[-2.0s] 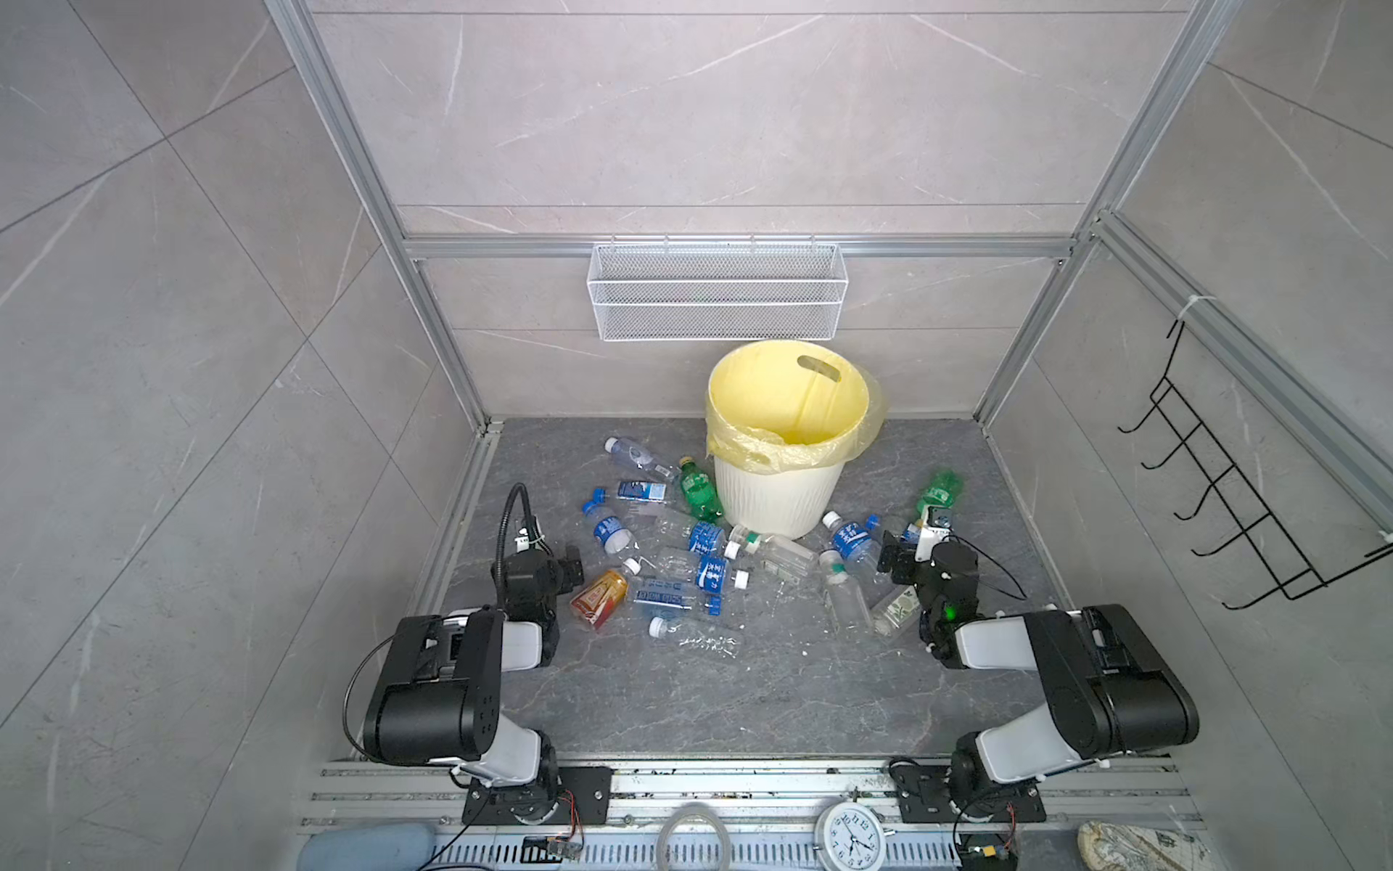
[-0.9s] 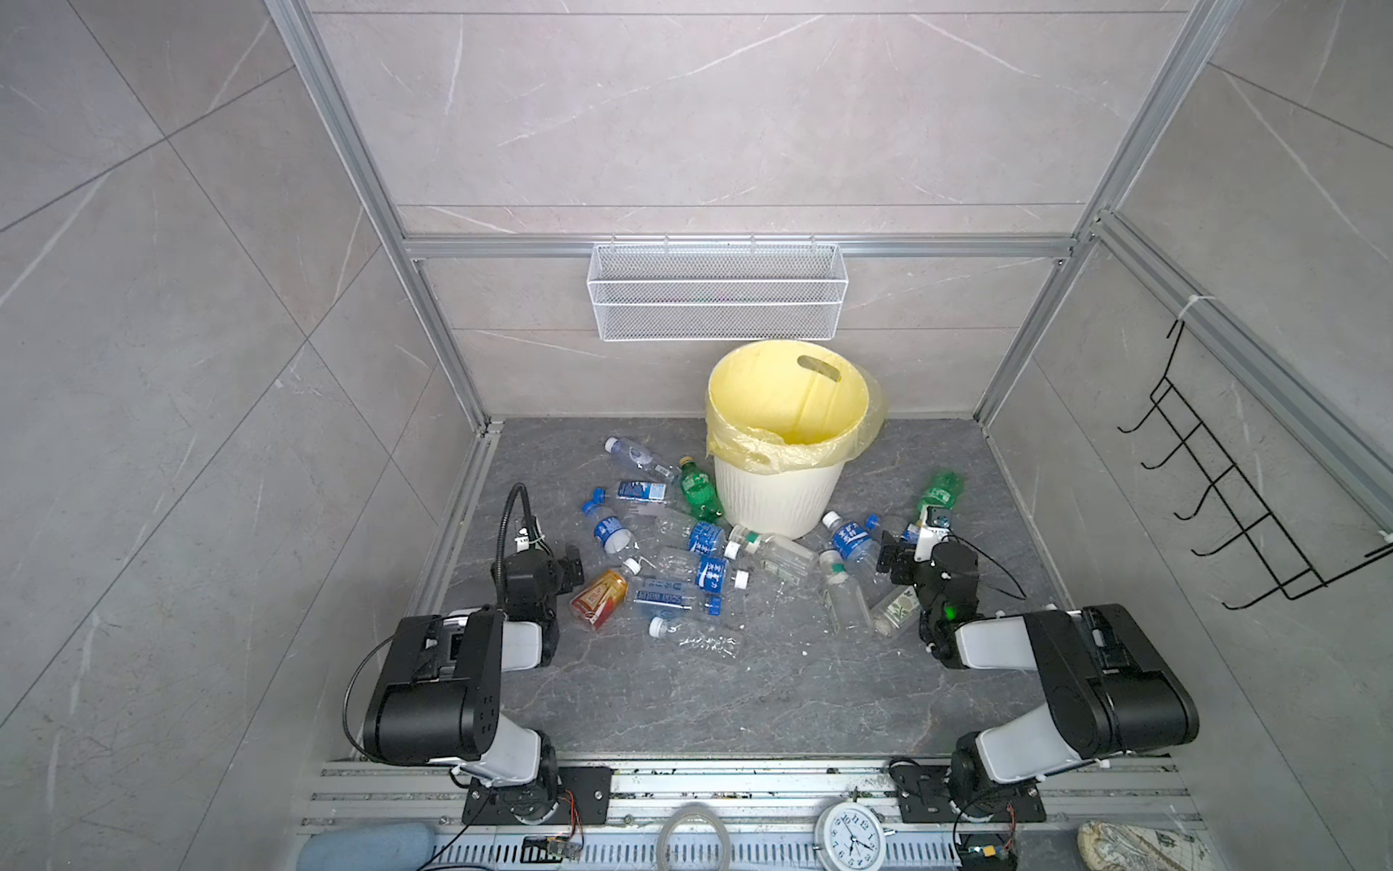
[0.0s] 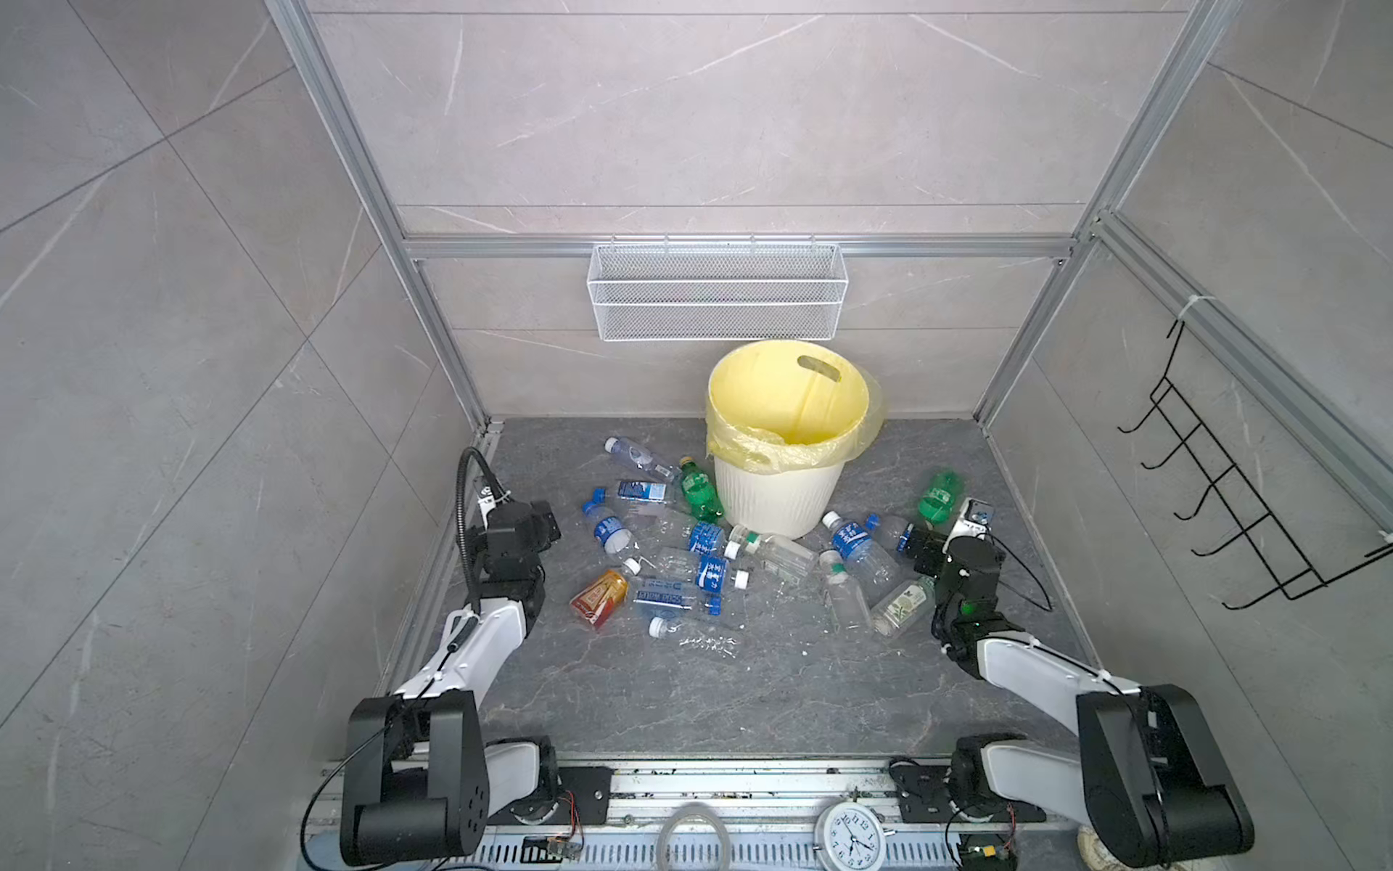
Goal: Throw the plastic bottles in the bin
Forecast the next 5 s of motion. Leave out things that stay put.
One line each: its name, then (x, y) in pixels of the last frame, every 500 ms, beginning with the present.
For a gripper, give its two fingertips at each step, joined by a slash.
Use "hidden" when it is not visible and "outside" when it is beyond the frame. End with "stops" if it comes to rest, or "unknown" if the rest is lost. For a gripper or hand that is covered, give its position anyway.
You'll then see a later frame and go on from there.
left gripper: (542, 505)/(557, 525) (546, 516)/(559, 540) (568, 525)/(585, 549) (592, 547)/(607, 569) (592, 562)/(606, 583) (593, 571)/(613, 588) (587, 574)/(623, 587) (580, 576)/(632, 586) (574, 581)/(632, 587) stops
right gripper: (903, 536)/(927, 527) (916, 520)/(936, 505) (814, 553)/(823, 527) (761, 583)/(762, 550) (752, 591)/(752, 556) (739, 595)/(739, 558) (736, 599)/(736, 562) stops

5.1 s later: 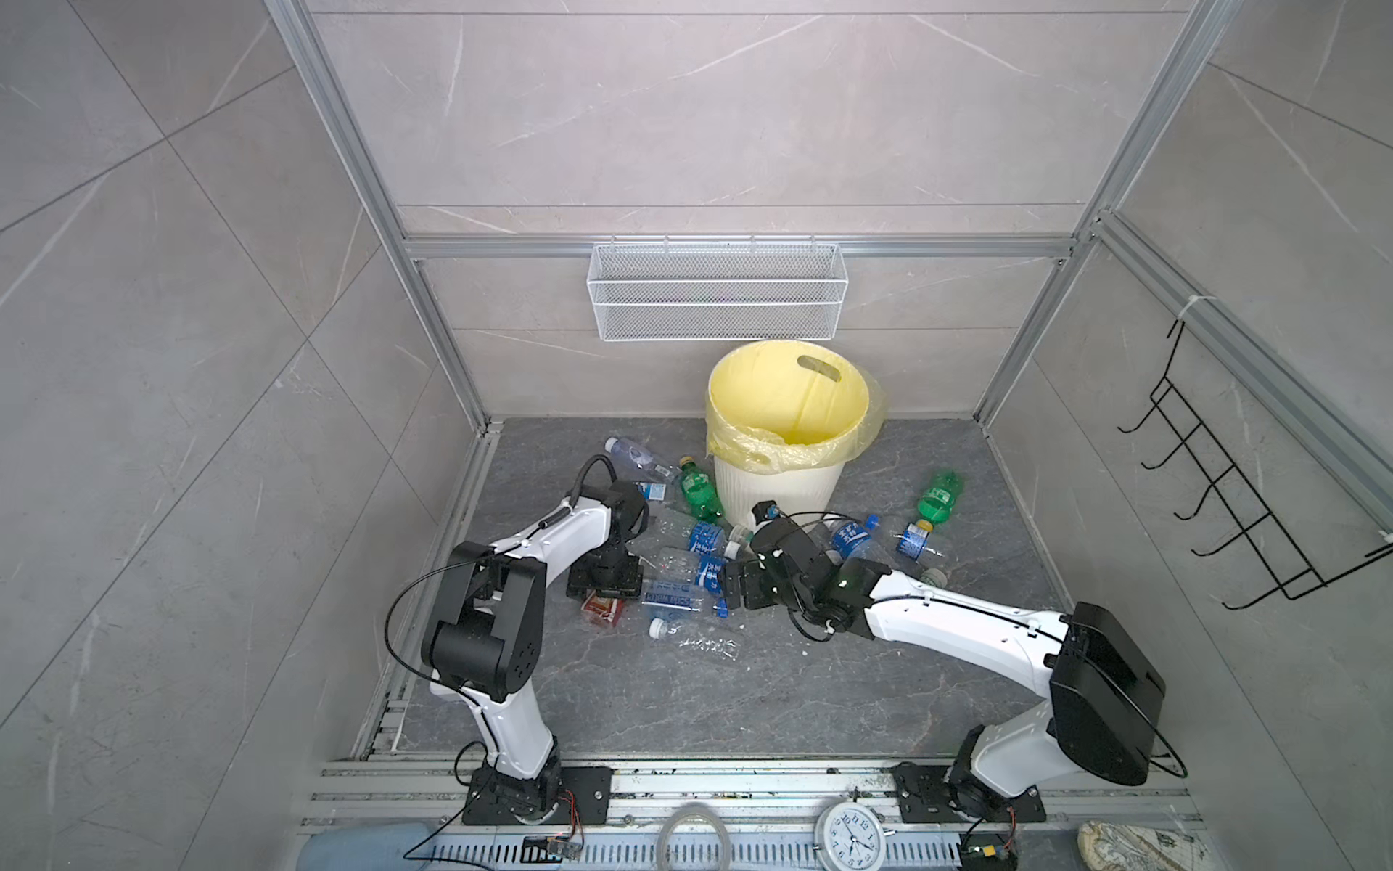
orange tea bottle with red label: (607, 594) (609, 593) (611, 592) (619, 544) (646, 483) (660, 460) (667, 457) (673, 457) (673, 457) (677, 457) (688, 455)
left gripper: (577, 590)/(633, 594) (580, 590)/(633, 593) (583, 590)/(633, 592) (601, 554)/(632, 533) (631, 510)/(647, 471) (643, 494)/(658, 452) (651, 490)/(665, 449) (655, 490)/(670, 449) (655, 492)/(670, 449) (657, 506)/(660, 440) (657, 477)/(649, 420)
right gripper: (727, 603)/(727, 564) (723, 599)/(723, 560) (719, 595)/(719, 556) (711, 586)/(710, 548) (704, 557)/(699, 522) (687, 539)/(677, 502) (676, 525)/(667, 488) (675, 518)/(666, 481) (677, 510)/(670, 475) (679, 503)/(679, 475) (688, 496)/(694, 473)

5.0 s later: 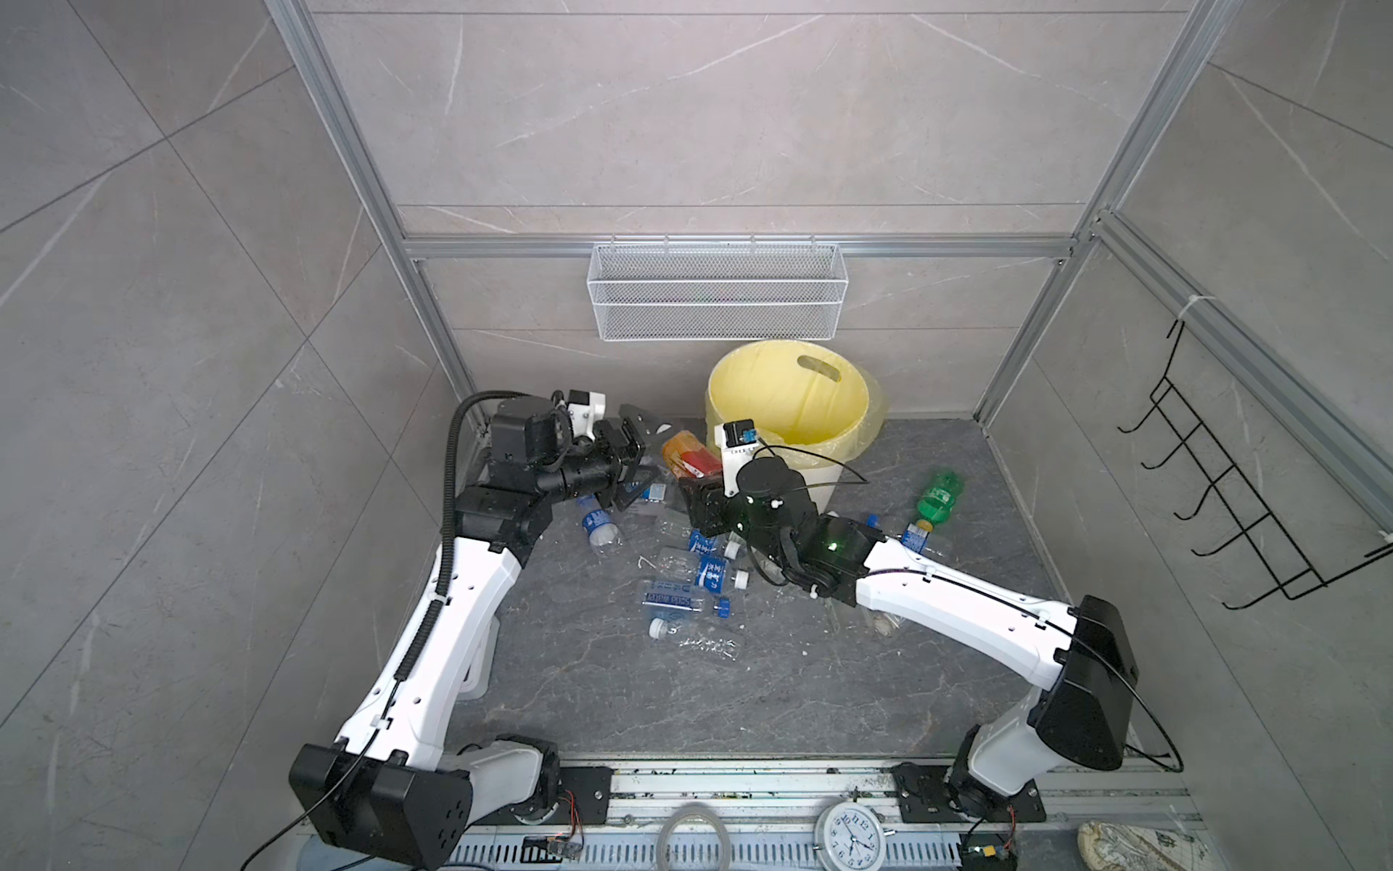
orange tea bottle with red label: (688, 455) (765, 384) (846, 308) (794, 409) hidden hidden hidden hidden hidden hidden hidden
left gripper: (657, 477)/(649, 420) (707, 486)/(712, 438) (765, 502)/(781, 462) (742, 505)/(757, 464) (726, 507)/(741, 468) (652, 505)/(662, 467) (590, 515)/(605, 476) (567, 532)/(596, 487) (560, 538)/(598, 492) (563, 541)/(606, 501) (568, 541)/(607, 508)
right gripper: (688, 496)/(694, 473) (757, 430)/(778, 407) (829, 360)/(865, 338) (781, 403)/(786, 368) (796, 411)/(798, 372) (754, 473)/(751, 433) (710, 525)/(703, 487) (673, 538)/(665, 501) (654, 539)/(646, 502) stops

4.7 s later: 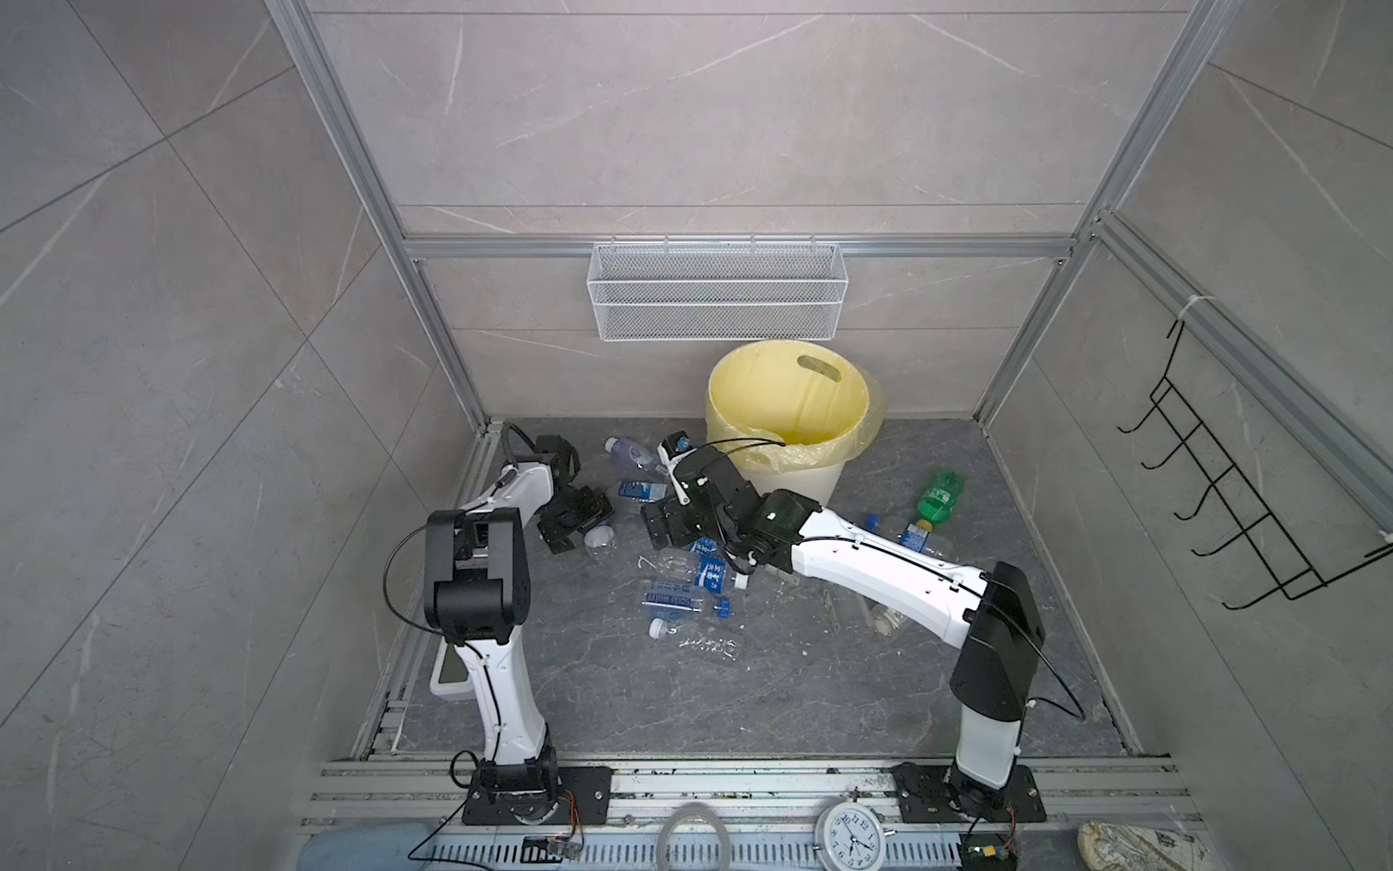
blue-label bottle with blue cap: (592, 523) (587, 521) (587, 515) (598, 486) (607, 460) (613, 446) (619, 443) (631, 444) (655, 440) (673, 425) (829, 285)
left gripper: (566, 542)/(609, 505) (570, 540)/(606, 511) (574, 535)/(605, 505) (585, 507)/(614, 475) (595, 483)/(620, 446) (601, 472)/(625, 432) (604, 472)/(628, 428) (612, 470)/(638, 418) (616, 444)/(642, 388) (612, 405)/(642, 355) (710, 379)/(738, 355)
right gripper: (653, 542)/(644, 505) (662, 537)/(653, 500) (671, 534)/(664, 495) (659, 520)/(656, 480) (633, 500)/(631, 464) (621, 488)/(620, 452) (622, 483)/(623, 447) (632, 481)/(636, 449) (655, 475)/(664, 446) (673, 462)/(683, 429) (810, 335)/(842, 316)

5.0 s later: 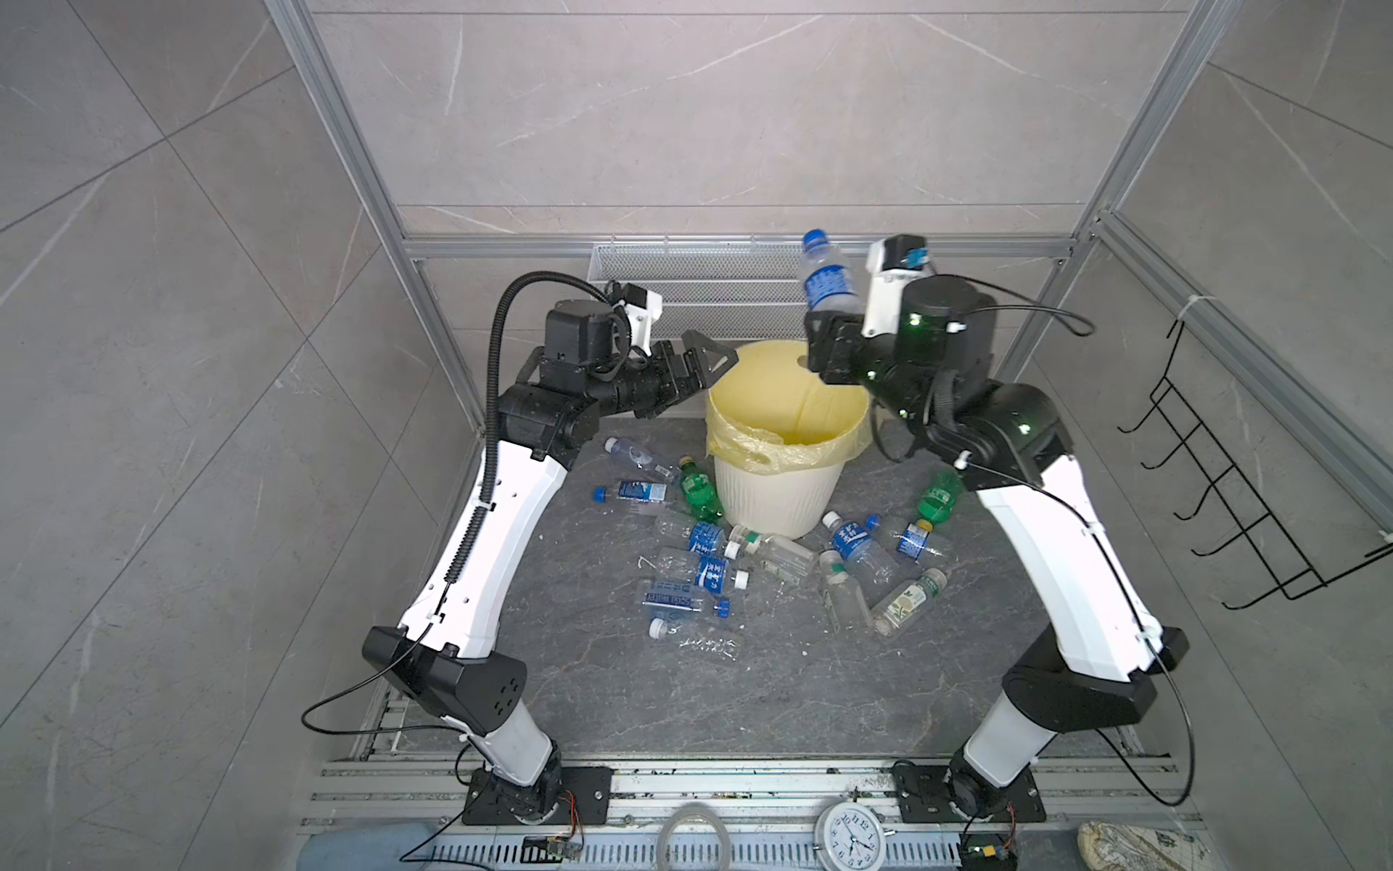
blue-label bottle with blue cap: (829, 285) (811, 342) hidden hidden hidden hidden hidden hidden hidden hidden hidden
left gripper: (710, 379)/(738, 355) (736, 414)/(756, 384) (720, 424)/(732, 395) (701, 433)/(705, 405) (659, 447)/(673, 412) (617, 460)/(640, 418) (596, 470)/(622, 425) (606, 471)/(630, 431) (616, 469)/(642, 440) stops
right gripper: (810, 335)/(842, 316) (791, 376)/(812, 348) (789, 402)/(799, 368) (788, 427)/(788, 388) (740, 459)/(737, 420) (693, 490)/(686, 453) (662, 512)/(653, 475) (657, 516)/(647, 479) (657, 516)/(648, 479) stops

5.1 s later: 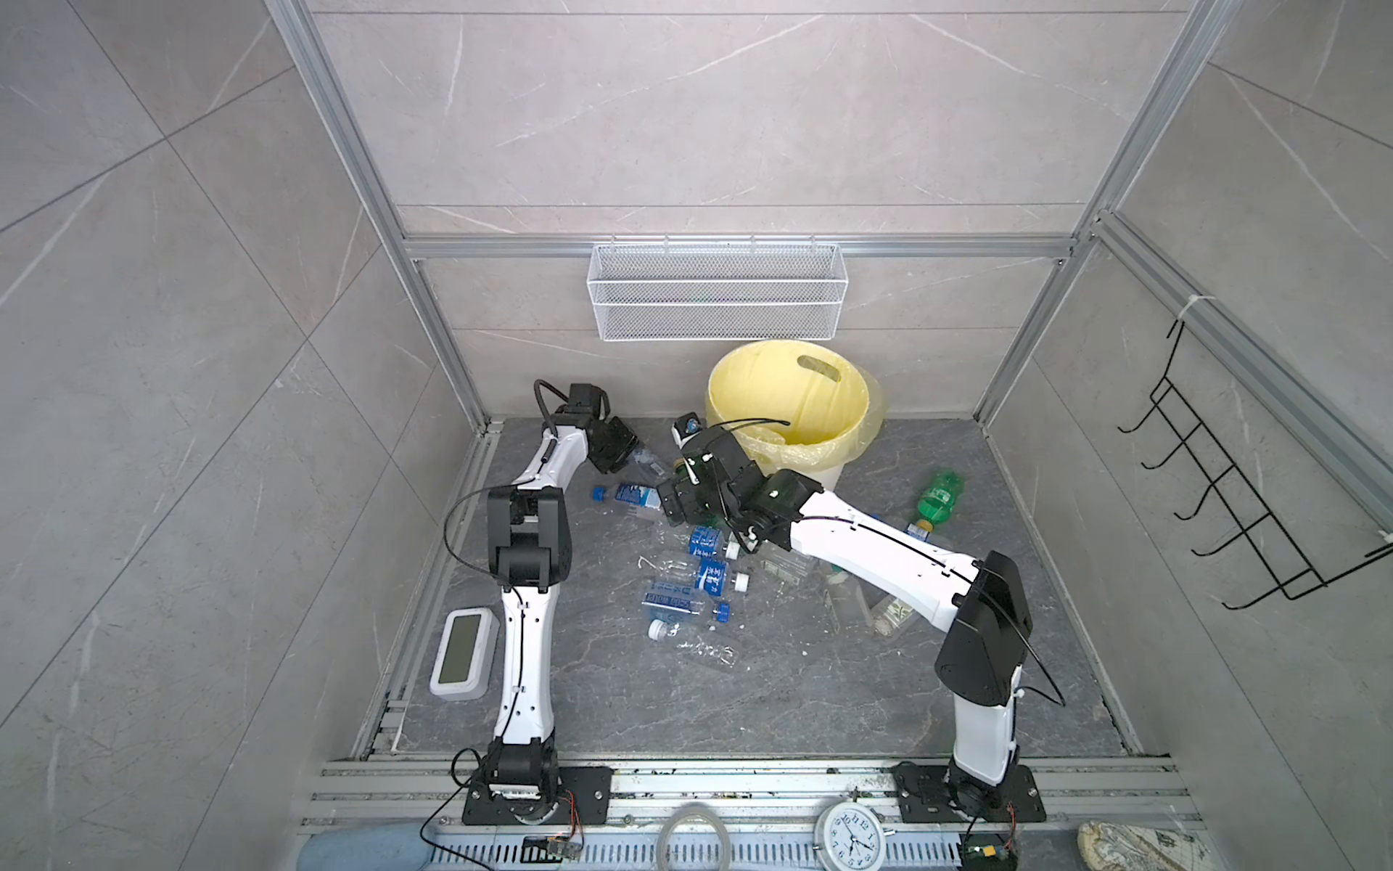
clear bottle with white cap: (640, 457) (642, 447) (642, 463) (648, 492) (660, 507) (664, 507) (666, 507) (668, 507) (672, 509) (681, 506) (689, 495)
left gripper: (618, 466)/(640, 442) (612, 452)/(634, 426) (615, 470)/(637, 443) (628, 507)/(652, 479) (641, 520)/(663, 491) (645, 516)/(668, 488) (646, 516)/(669, 488) (648, 516)/(670, 488) (650, 523)/(670, 484) (651, 523)/(672, 483) (645, 513)/(669, 477)
right gripper: (668, 520)/(659, 483) (678, 522)/(670, 485) (677, 521)/(669, 484) (671, 532)/(662, 495) (689, 542)/(682, 506) (691, 543)/(683, 510) (682, 549)/(671, 520) (674, 554)/(660, 531) (676, 557)/(661, 537) (684, 554)/(670, 534) (696, 545)/(683, 525)

